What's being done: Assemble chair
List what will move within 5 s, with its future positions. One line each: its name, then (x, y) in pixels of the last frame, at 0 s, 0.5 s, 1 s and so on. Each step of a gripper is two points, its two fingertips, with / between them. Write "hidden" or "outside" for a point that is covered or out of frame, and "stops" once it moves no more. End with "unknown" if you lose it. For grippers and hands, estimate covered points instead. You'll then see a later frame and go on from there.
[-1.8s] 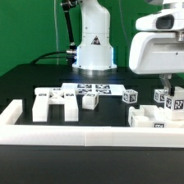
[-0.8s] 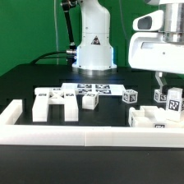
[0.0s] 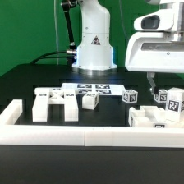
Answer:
gripper: (159, 94)/outside (167, 96)/outside (168, 97)/outside (174, 96)/(182, 94) (170, 95)/outside (170, 95)/outside (169, 95)/outside (163, 95)/outside (167, 97)/outside (170, 99)/outside (175, 98)/(182, 96)

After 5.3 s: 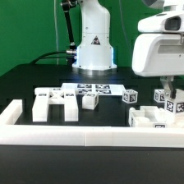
white chair leg: (175, 108) (176, 108) (176, 108) (176, 108) (176, 108) (176, 108) (176, 108) (174, 108) (170, 108) (165, 108) (163, 108)
white chair seat: (156, 119) (156, 119) (157, 119) (157, 119) (157, 119) (157, 119) (157, 119) (155, 118) (151, 118) (147, 118) (146, 118)
gripper: (173, 97)/outside (170, 96)/outside (169, 96)/(182, 98) (163, 95)/outside (162, 96)/outside (166, 97)/outside (169, 98)/outside (172, 97)/outside (166, 96)/(182, 97) (156, 95)/(172, 98) (143, 81)/(177, 84)

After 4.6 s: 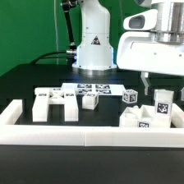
gripper: (154, 95)/(176, 98) (142, 79)/(176, 82) (142, 79)/(176, 82) (108, 69)/(139, 71) (74, 69)/(103, 70) (66, 72)/(95, 74) (72, 80)/(99, 82) (75, 80)/(102, 80) (79, 80)/(106, 81) (74, 83)/(101, 83) (72, 85)/(98, 86)

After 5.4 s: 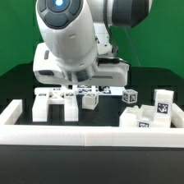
white chair leg: (91, 100) (91, 100) (91, 100) (91, 100) (91, 100) (91, 101) (91, 101) (92, 101) (96, 95) (100, 88) (101, 90)
gripper: (73, 88)/(99, 89) (77, 92)/(103, 93) (80, 95)/(106, 96) (80, 96)/(106, 97) (83, 95)/(108, 97) (84, 97)/(109, 98) (81, 98)/(106, 99) (87, 98)/(98, 99) (88, 97)/(99, 97) (94, 86)/(106, 87) (97, 76)/(110, 76)

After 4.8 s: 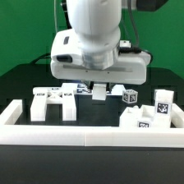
white chair leg: (99, 92) (103, 87) (106, 85) (112, 76) (122, 74) (127, 74) (130, 80) (128, 83) (129, 85) (130, 88) (130, 90)
gripper: (94, 88)/(106, 88) (96, 80)/(110, 80) (99, 74)/(113, 75) (109, 60)/(124, 60) (117, 61)/(133, 61) (120, 62)/(136, 62) (123, 68)/(138, 68) (120, 70)/(135, 71) (121, 72)/(136, 73) (122, 74)/(137, 75) (123, 77)/(138, 77)

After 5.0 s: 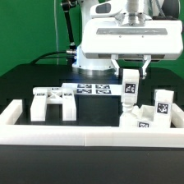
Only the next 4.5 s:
white chair leg: (130, 90) (130, 95) (131, 99) (130, 101) stops
gripper: (123, 77)/(138, 77) (124, 82)/(138, 83) (125, 86)/(139, 87) (125, 88)/(139, 88) (116, 88)/(147, 90) (109, 76)/(142, 77) (109, 83)/(141, 84) (112, 80)/(144, 80) (112, 81)/(144, 81) (110, 87)/(143, 87)

